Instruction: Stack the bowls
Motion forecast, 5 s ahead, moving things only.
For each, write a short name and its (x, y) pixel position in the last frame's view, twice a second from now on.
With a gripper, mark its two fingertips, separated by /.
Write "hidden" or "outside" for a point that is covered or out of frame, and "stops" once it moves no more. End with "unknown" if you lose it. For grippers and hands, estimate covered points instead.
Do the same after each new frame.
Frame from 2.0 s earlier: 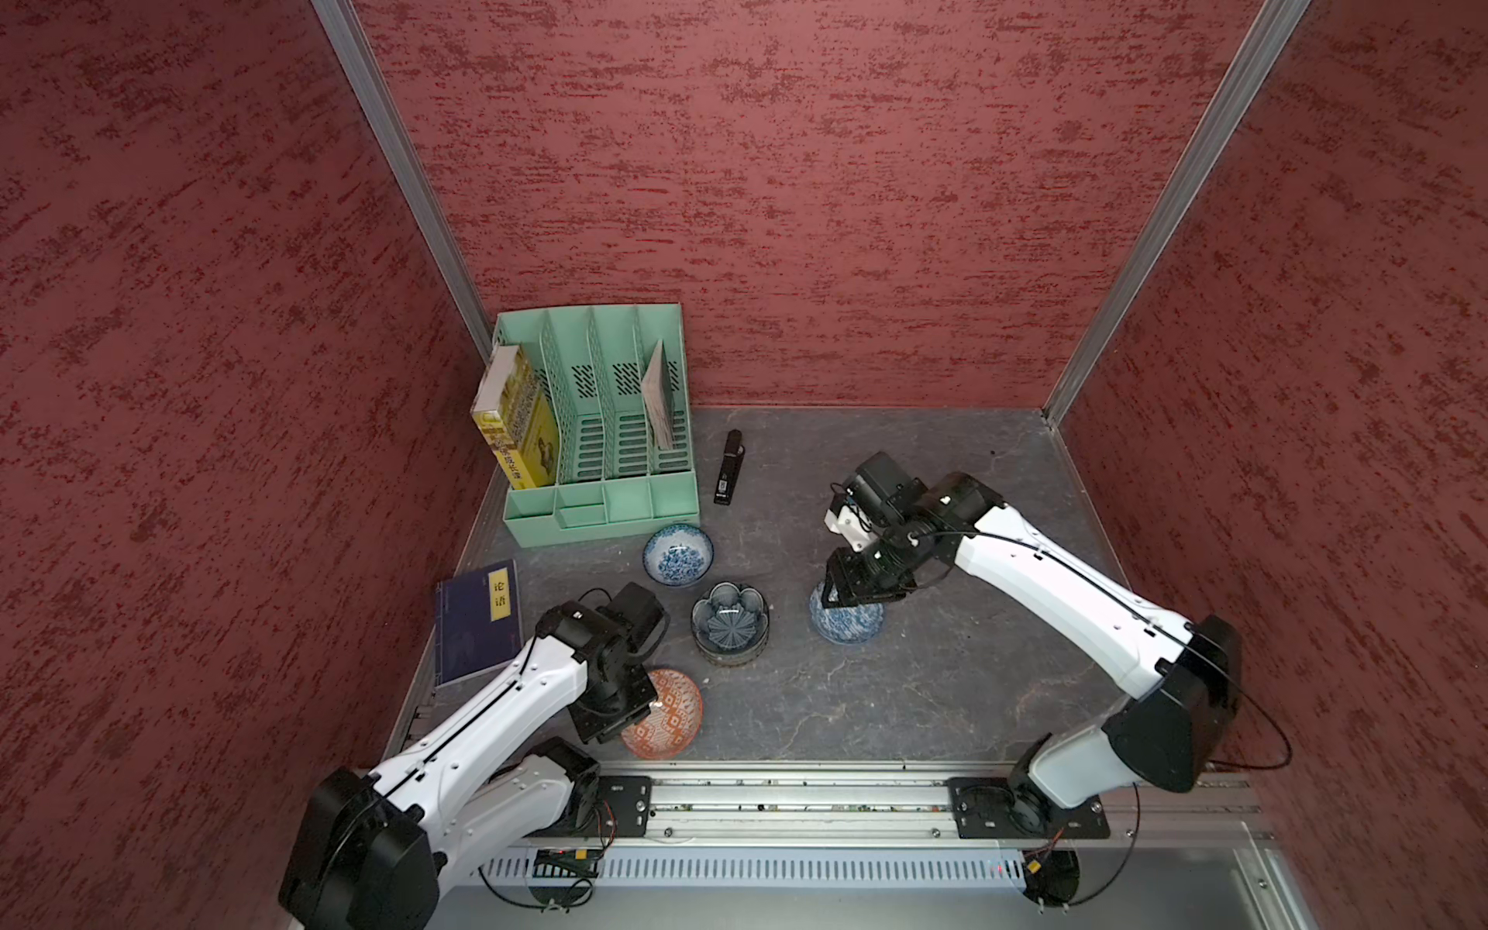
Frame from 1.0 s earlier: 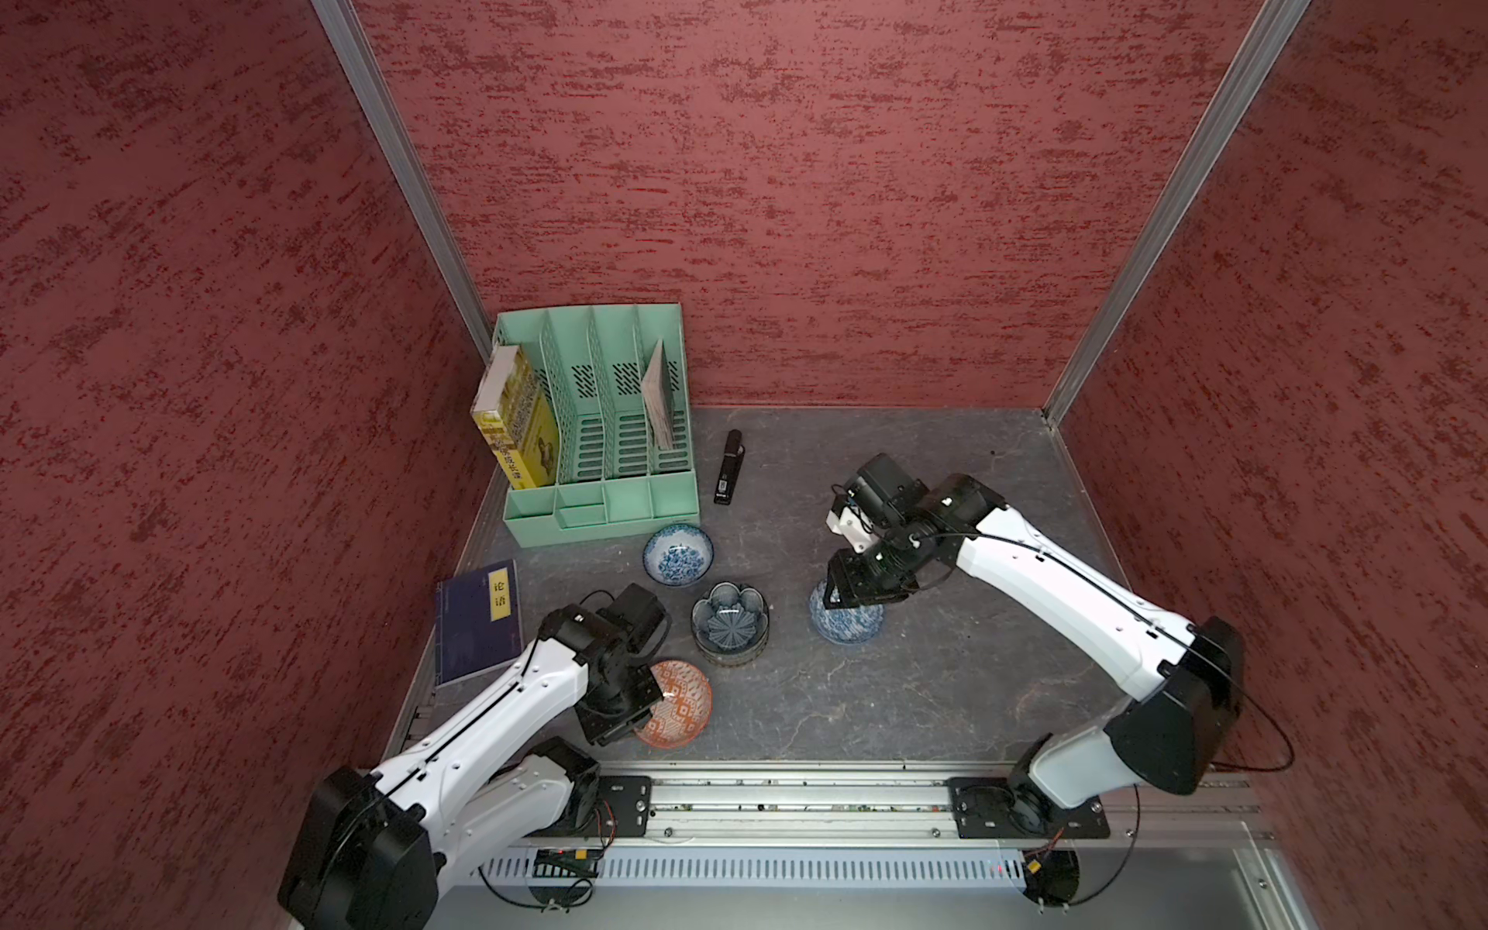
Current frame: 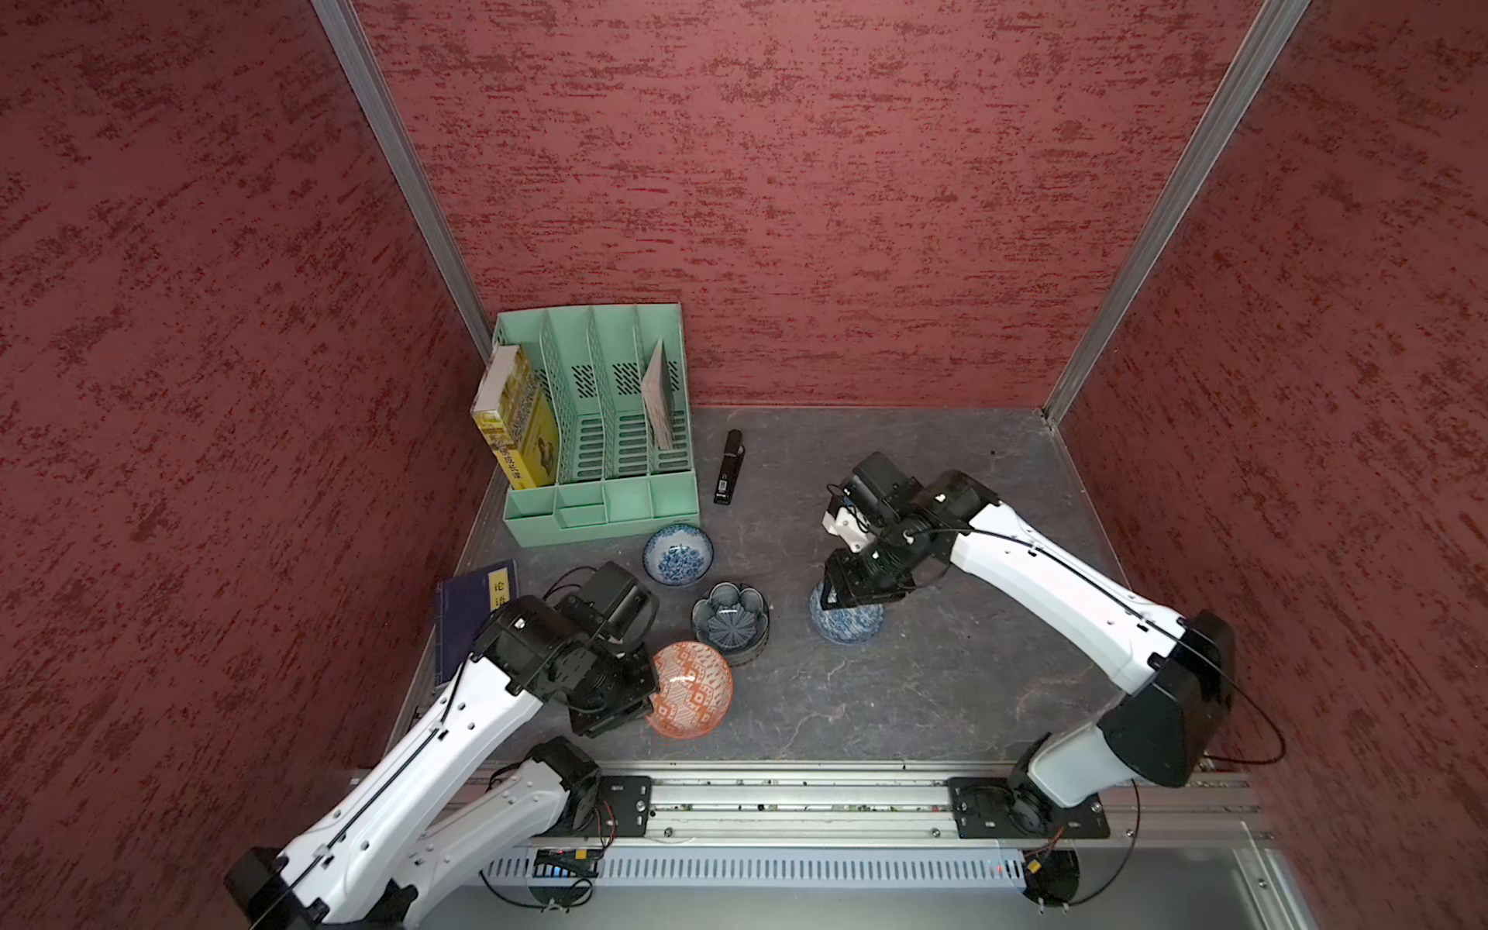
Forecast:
orange patterned bowl: (688, 688) (753, 618) (791, 591) (796, 591) (796, 591) (791, 591) (827, 576) (843, 591) (844, 598) stops
robot's left gripper: (647, 712)/(651, 710) (713, 622)/(716, 622) (750, 595)/(754, 594) (753, 594)/(757, 594) (754, 594)/(758, 593) (725, 583)/(773, 577) (642, 596)/(686, 575) (635, 614)/(674, 592) (635, 620)/(674, 599) stops
robot's right gripper: (823, 605)/(850, 602) (814, 555)/(842, 551) (824, 577)/(848, 574) (830, 584)/(843, 582) (829, 584)/(834, 583) (826, 584)/(830, 584) (858, 565)/(861, 565) (877, 595)/(880, 595) (875, 601)/(878, 601) stops

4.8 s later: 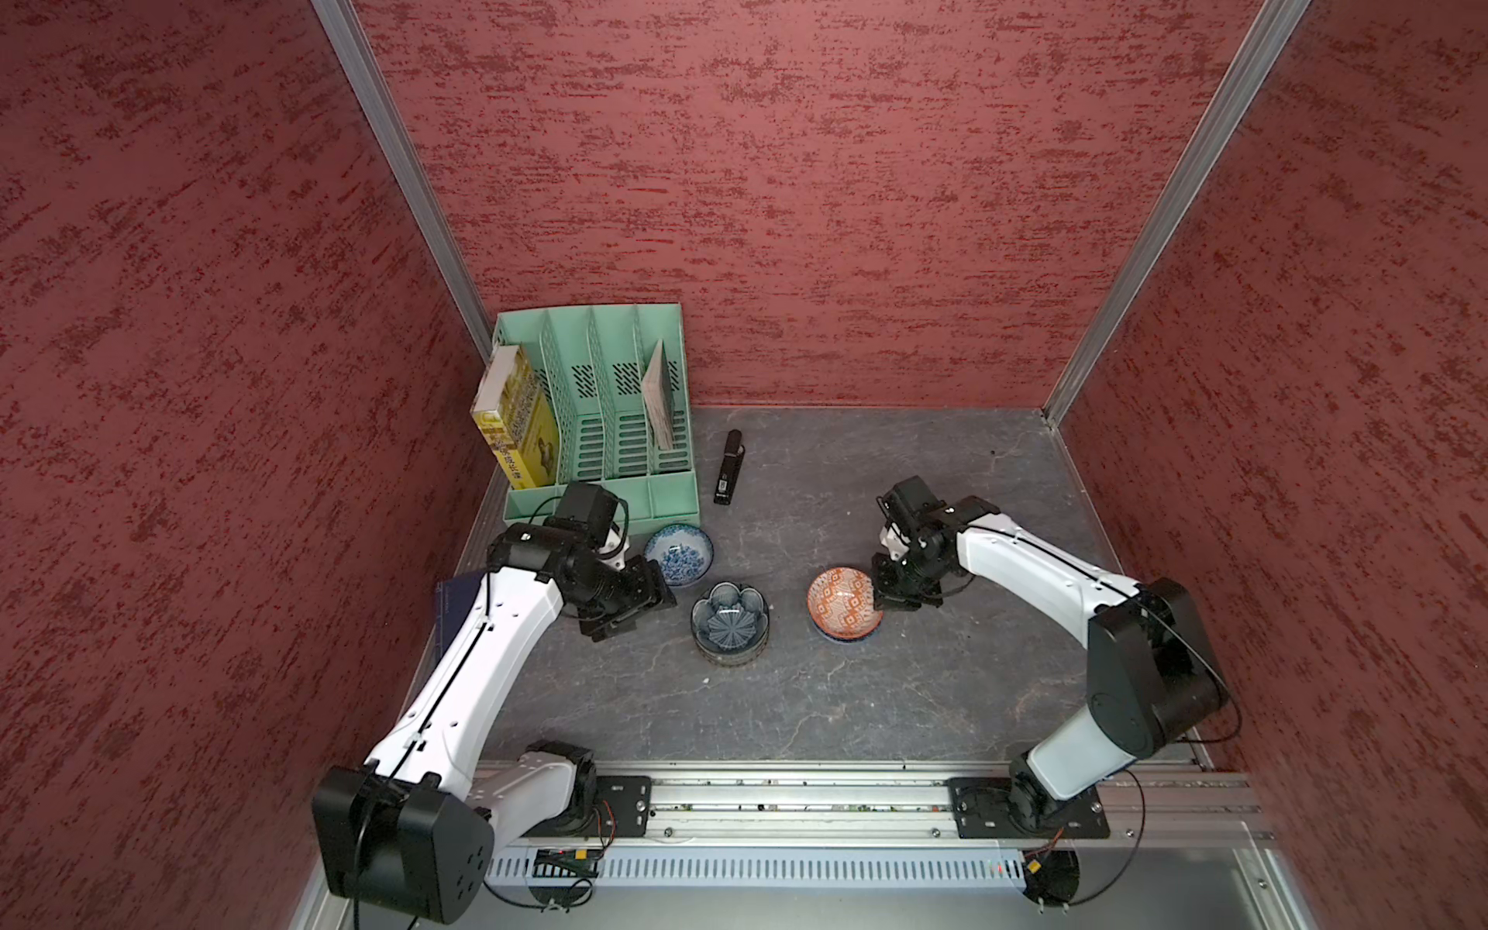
robot's left gripper: (635, 623)/(674, 603) (635, 626)/(674, 605) (635, 627)/(674, 606) (634, 626)/(673, 604) (635, 626)/(674, 604) (635, 628)/(674, 607) (636, 630)/(674, 609) (628, 615)/(661, 594) (634, 574)/(649, 564) (639, 567)/(647, 562) (644, 568)/(651, 564)
robot's right gripper: (876, 606)/(879, 607) (877, 608)/(880, 609) (874, 606)/(882, 608) (874, 606)/(884, 608) (879, 608)/(884, 609) (880, 608)/(883, 609) (879, 610)/(882, 611) (867, 601)/(896, 607) (876, 577)/(903, 583) stops

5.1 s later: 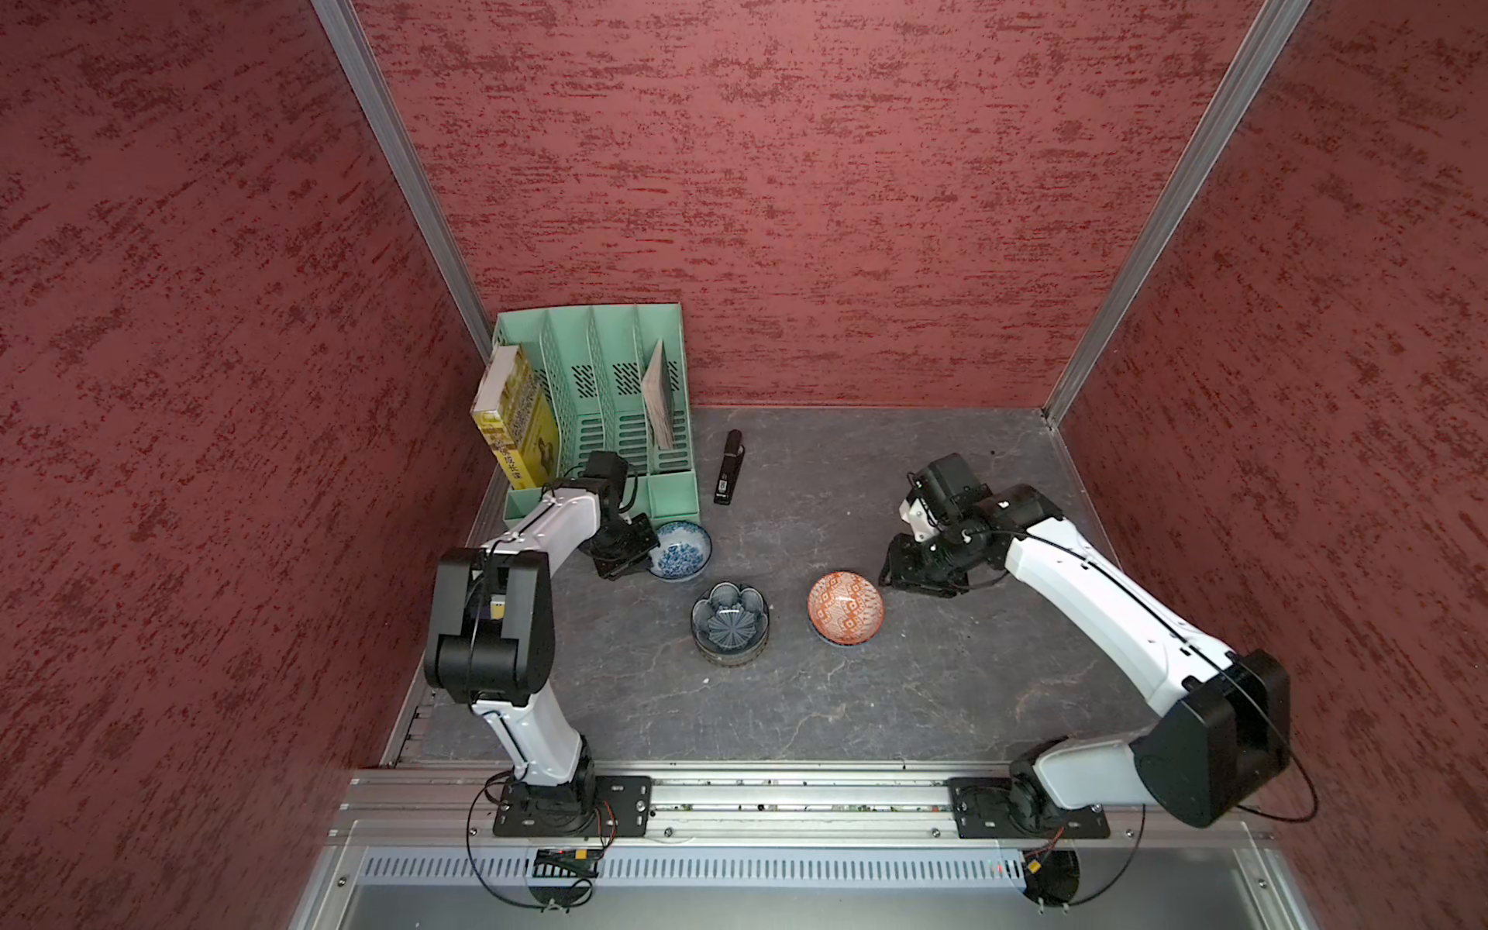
blue and white floral bowl: (677, 549) (667, 546) (735, 520) (799, 541) (828, 556) (833, 556) (834, 559) (833, 562) (836, 567) (840, 587) (843, 591)
robot's left gripper: (647, 567)/(650, 565) (636, 563)/(639, 562) (701, 525)/(705, 525) (761, 539)/(764, 539) (790, 552)/(793, 552) (794, 552)/(797, 552) (794, 553)/(798, 554) (725, 542)/(772, 537) (611, 570)/(655, 546) (612, 591)/(655, 567) (611, 601)/(654, 577)
robot's right gripper: (881, 583)/(906, 588) (881, 585)/(907, 590) (876, 540)/(898, 544) (872, 540)/(895, 544) (865, 553)/(882, 556) (863, 565)/(873, 566) (864, 565)/(869, 566) (860, 570)/(864, 570) (867, 574)/(871, 575) (873, 595)/(877, 596) (877, 597)/(880, 597)

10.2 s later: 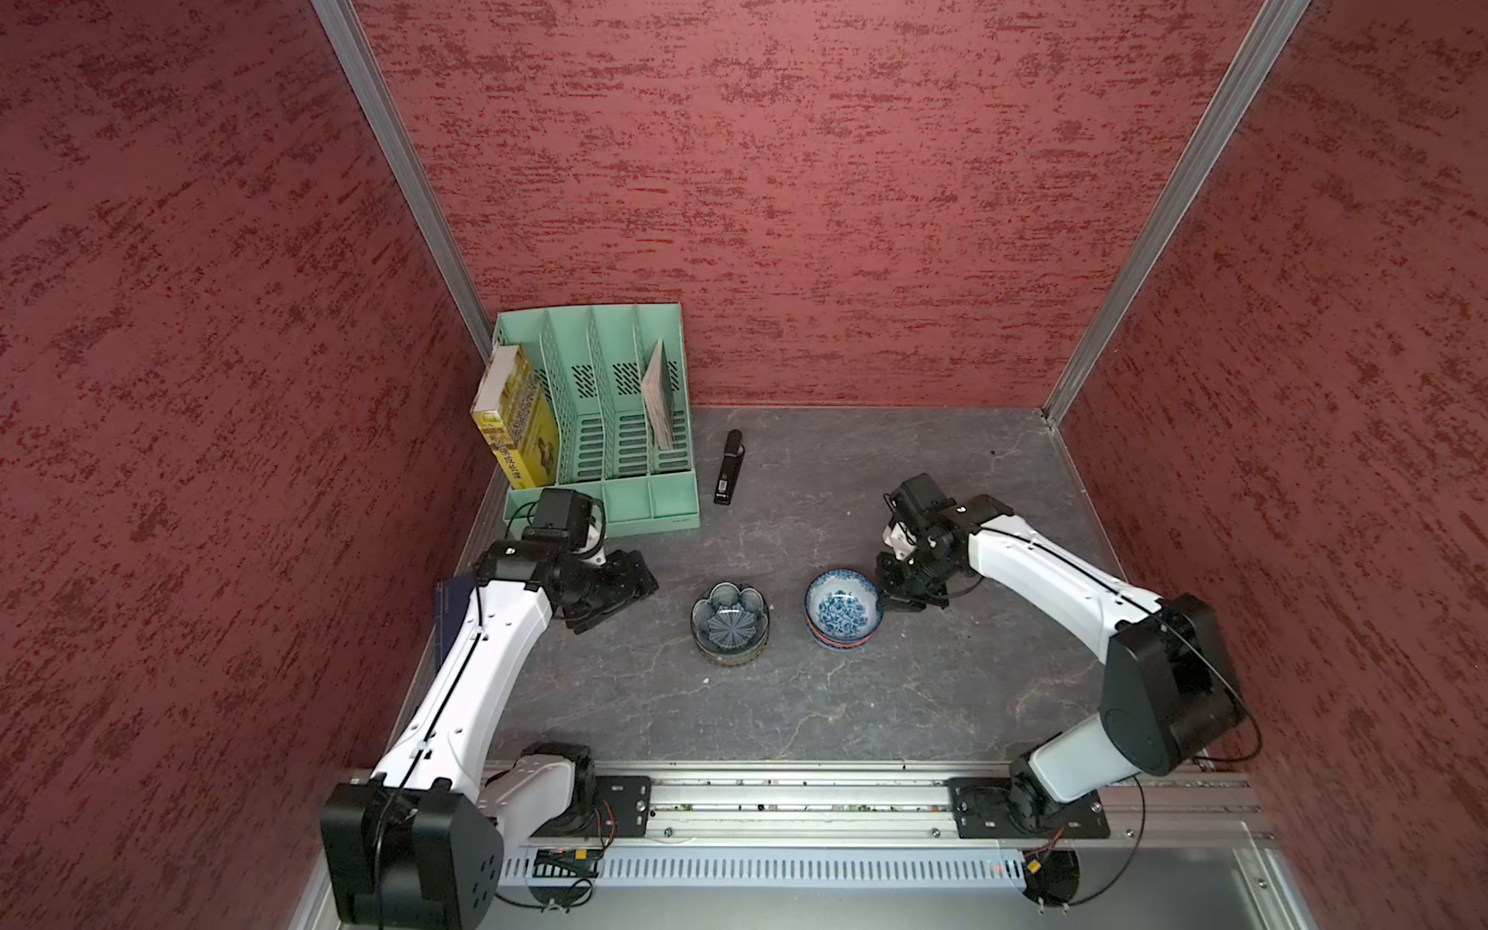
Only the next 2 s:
robot's left gripper: (613, 609)/(656, 586) (613, 609)/(656, 586) (573, 543)/(631, 523) (564, 536)/(620, 525) (580, 519)/(634, 515)
robot's right gripper: (877, 608)/(880, 609) (869, 608)/(884, 611) (913, 491)/(975, 500) (983, 536)/(1039, 554) (961, 522)/(1016, 531)

